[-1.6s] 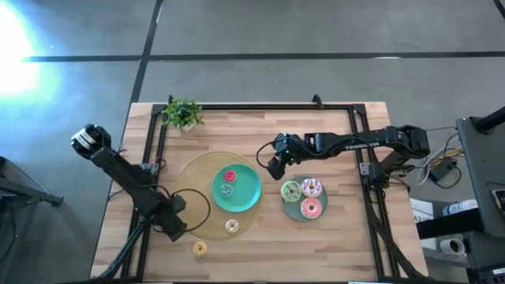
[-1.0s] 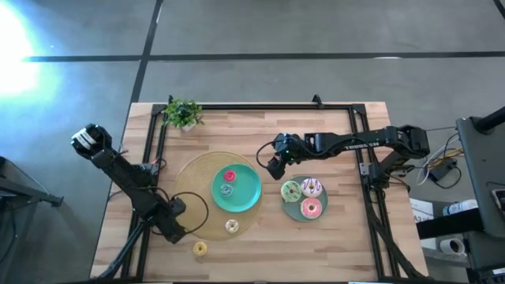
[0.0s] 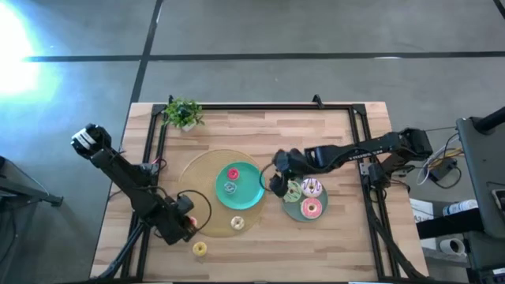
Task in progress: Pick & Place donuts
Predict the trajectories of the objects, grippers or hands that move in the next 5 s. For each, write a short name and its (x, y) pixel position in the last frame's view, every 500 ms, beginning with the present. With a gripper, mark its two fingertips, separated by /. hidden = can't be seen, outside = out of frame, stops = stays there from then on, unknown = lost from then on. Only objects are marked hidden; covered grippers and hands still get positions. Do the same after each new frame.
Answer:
small pink donut: (191, 222) hidden hidden hidden hidden hidden (234, 196) stops
robot's left gripper: (191, 223)/(191, 223) (222, 193)/(222, 193) (243, 194)/(243, 194) (236, 195)/(237, 196) (230, 191)/(233, 194) (217, 209)/(219, 213) (200, 243)/(202, 247) (200, 245)/(202, 250) (205, 243)/(205, 243) (236, 181)/(236, 181) (245, 170)/(245, 170)
robot's right gripper: (270, 178)/(276, 170) (285, 185)/(289, 176) (305, 183)/(309, 175) (306, 190)/(310, 181) (304, 185)/(309, 177) (304, 184)/(309, 176) stops

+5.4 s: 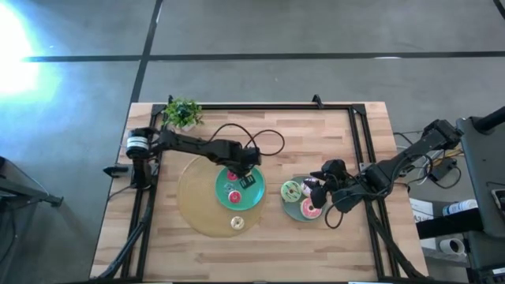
small white donut: (238, 222) (238, 222) (238, 222) hidden hidden hidden hidden hidden hidden (252, 186) (252, 186)
robot's left gripper: (245, 168)/(246, 170) (242, 173)/(244, 178) (231, 215)/(235, 220) (233, 218)/(237, 222) (237, 218)/(240, 221) (244, 219)/(244, 219) (252, 184)/(252, 184) (252, 183)/(256, 185) (239, 178)/(242, 182) (225, 188)/(229, 192) (228, 189)/(232, 193)

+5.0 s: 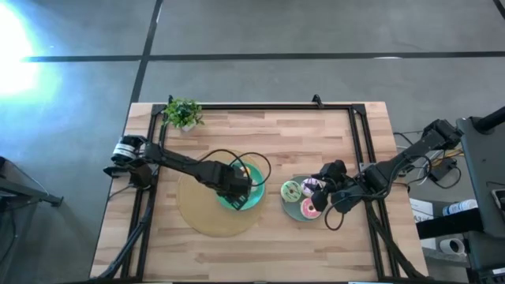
robot's left gripper: (228, 189)/(232, 193) (231, 190)/(235, 194) (236, 193)/(237, 194) (243, 192)/(243, 192) (240, 191)/(243, 193) (240, 190)/(243, 194) (249, 187)/(252, 190) (252, 191)/(253, 194) (224, 162)/(224, 165) (209, 165)/(208, 168) (203, 167)/(202, 170)
robot's right gripper: (306, 184)/(311, 176) (306, 183)/(311, 176) (306, 183)/(311, 176) (306, 183)/(311, 176) (306, 183)/(311, 177) (306, 184)/(311, 177) (305, 190)/(309, 182) (305, 198)/(304, 192) (316, 183)/(314, 177) (316, 186)/(315, 180) (315, 187)/(315, 180)

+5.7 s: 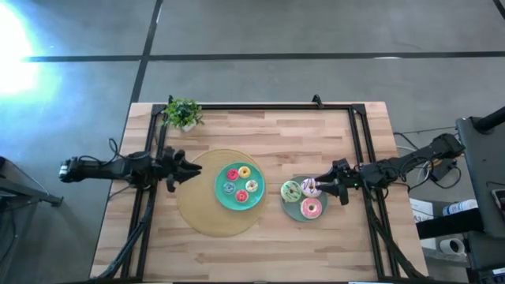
robot's left gripper: (201, 170)/(201, 174) (199, 166)/(198, 170) (199, 159)/(199, 164) stops
robot's right gripper: (315, 187)/(315, 180) (315, 187)/(315, 180) (315, 187)/(315, 180) (315, 187)/(315, 180) (315, 187)/(315, 180) (316, 180)/(315, 173) (322, 179)/(320, 169) (320, 175)/(319, 165) stops

